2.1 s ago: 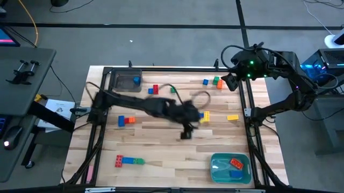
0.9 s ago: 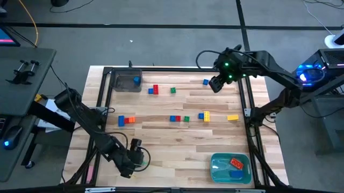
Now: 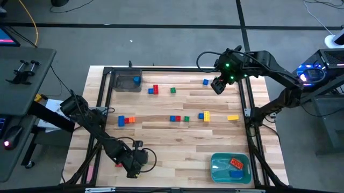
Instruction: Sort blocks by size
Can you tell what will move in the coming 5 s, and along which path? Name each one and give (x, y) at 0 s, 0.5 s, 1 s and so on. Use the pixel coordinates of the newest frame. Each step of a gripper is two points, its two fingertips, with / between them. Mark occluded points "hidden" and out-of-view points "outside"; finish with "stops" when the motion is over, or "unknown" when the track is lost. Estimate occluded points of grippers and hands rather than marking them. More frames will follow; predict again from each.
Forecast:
long green block: hidden (163, 125) (203, 123) (213, 146) (225, 168) (230, 179) stops
robot's left gripper: (144, 160)/(143, 164) (166, 122)/(167, 126) (205, 121)/(206, 125) (225, 145)/(225, 150) (221, 152)/(220, 158) (185, 137)/(183, 143) (139, 160)/(136, 167) (138, 157)/(135, 167) (138, 154)/(137, 166) (142, 149)/(142, 153) (134, 81)/(136, 83)
robot's right gripper: (212, 85)/(218, 79) (230, 77)/(236, 74) (239, 75)/(246, 72) (239, 74)/(246, 72) (239, 74)/(246, 72) (238, 75)/(245, 72) (234, 76)/(241, 72) (231, 77)/(238, 73) (230, 77)/(238, 73) (230, 77)/(238, 73) (230, 74)/(238, 70)

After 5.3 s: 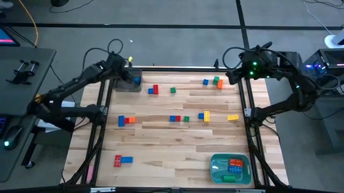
long yellow block: (206, 116) (206, 116) (206, 116) (206, 116) (207, 116) (212, 117) (216, 117) hidden hidden hidden (215, 167)
robot's left gripper: (125, 72)/(128, 74) (126, 74)/(134, 76) (143, 88)/(146, 90) (144, 94)/(147, 97) (144, 96)/(147, 100) (145, 97)/(147, 100) (145, 97)/(147, 100) (144, 96)/(147, 99) stops
robot's right gripper: (225, 74)/(233, 71) (222, 75)/(230, 71) (206, 112)/(213, 109) (203, 112)/(211, 113) (203, 112)/(211, 112) (204, 116)/(213, 116) (210, 115)/(214, 114) (218, 112)/(222, 111) (227, 162)/(229, 160) (229, 173)/(235, 166) (205, 134)/(212, 127)

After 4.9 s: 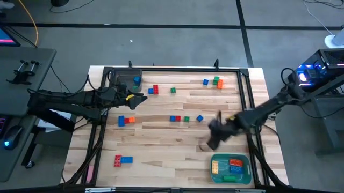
small blue block: (200, 118) hidden hidden hidden (151, 87) (136, 81) (134, 85) (121, 117) (111, 140) stops
robot's left gripper: (144, 94)/(147, 97) (144, 95)/(147, 97) (144, 95)/(147, 96) (136, 82)/(128, 88) (130, 78)/(121, 84) (130, 78)/(121, 84) (134, 79)/(126, 84) (139, 80)/(132, 84) (149, 86)/(147, 90) (115, 121)/(120, 128) (108, 137)/(111, 145)
robot's right gripper: (208, 144)/(215, 137) (198, 122)/(204, 115) (196, 122)/(202, 116) (183, 106)/(186, 103) (143, 90)/(147, 88) (133, 76)/(136, 76) (129, 73)/(135, 75) (137, 54)/(143, 55) (159, 49)/(168, 44) (171, 74)/(181, 65) (175, 75)/(182, 64)

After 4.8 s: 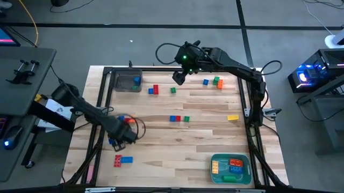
small green block: (135, 87) (135, 87) (135, 87) (135, 87) (135, 87) (135, 87) (135, 87) (135, 87) (135, 87) (138, 88) (147, 89)
small blue block: (112, 140) (112, 140) hidden hidden hidden hidden hidden hidden hidden hidden (144, 85)
gray plastic bin: (126, 80) (126, 80) (126, 80) (126, 80) (126, 80) (126, 80) (126, 80) (126, 80) (126, 80) (130, 80) (139, 82)
robot's left gripper: (111, 134)/(114, 141) (111, 138)/(114, 146) (109, 133)/(111, 141) (106, 132)/(108, 140) (107, 133)/(108, 140) (121, 140)/(122, 144) (130, 81)/(133, 84) (129, 78)/(135, 82) (133, 76)/(136, 78) (142, 80)/(142, 80) (152, 82)/(152, 82)
robot's right gripper: (174, 75)/(182, 65) (175, 75)/(181, 64) (174, 78)/(180, 67) (174, 78)/(180, 67) (174, 78)/(180, 67) (174, 78)/(180, 67) (176, 73)/(184, 63) (183, 69)/(192, 60) (184, 71)/(193, 62) stops

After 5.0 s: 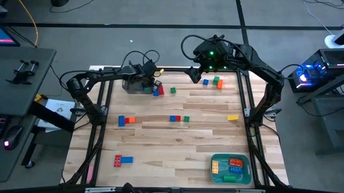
small orange block: (132, 120) (132, 120) (132, 120) (132, 120) (134, 120) hidden hidden (134, 86) stops
robot's left gripper: (152, 82)/(152, 82) (145, 80)/(145, 80) (136, 117)/(137, 118) (133, 115)/(134, 124) (131, 114)/(133, 124) (139, 124)/(140, 126) (152, 80)/(154, 82) (131, 77)/(135, 80) (126, 91)/(134, 97) (118, 119)/(127, 119) (135, 122)/(138, 128)
robot's right gripper: (185, 72)/(193, 62) (185, 72)/(194, 62) (187, 75)/(195, 63) (188, 75)/(196, 64) (187, 75)/(196, 64) (188, 75)/(196, 64) (187, 77)/(195, 66) (187, 79)/(195, 69) (187, 80)/(195, 69) (186, 79)/(193, 67) (186, 78)/(193, 67)

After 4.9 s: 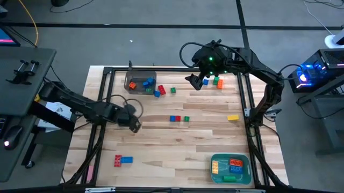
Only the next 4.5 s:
small red block: hidden hidden hidden (127, 121) (127, 121) hidden hidden hidden hidden (137, 90)
robot's left gripper: (131, 120)/(137, 124) (122, 113)/(125, 119) (124, 115)/(125, 121) (125, 116)/(126, 125) (124, 117)/(125, 126) (126, 120)/(126, 123) (149, 103)/(150, 106) (136, 81)/(140, 84) (132, 92)/(139, 95) (119, 118)/(126, 118)
robot's right gripper: (186, 79)/(193, 67) (185, 78)/(192, 67) (185, 79)/(193, 68) (185, 79)/(193, 68) (185, 79)/(193, 68) (185, 79)/(193, 68) (185, 78)/(193, 67) (192, 75)/(202, 65) (192, 76)/(201, 65) (193, 73)/(202, 61)

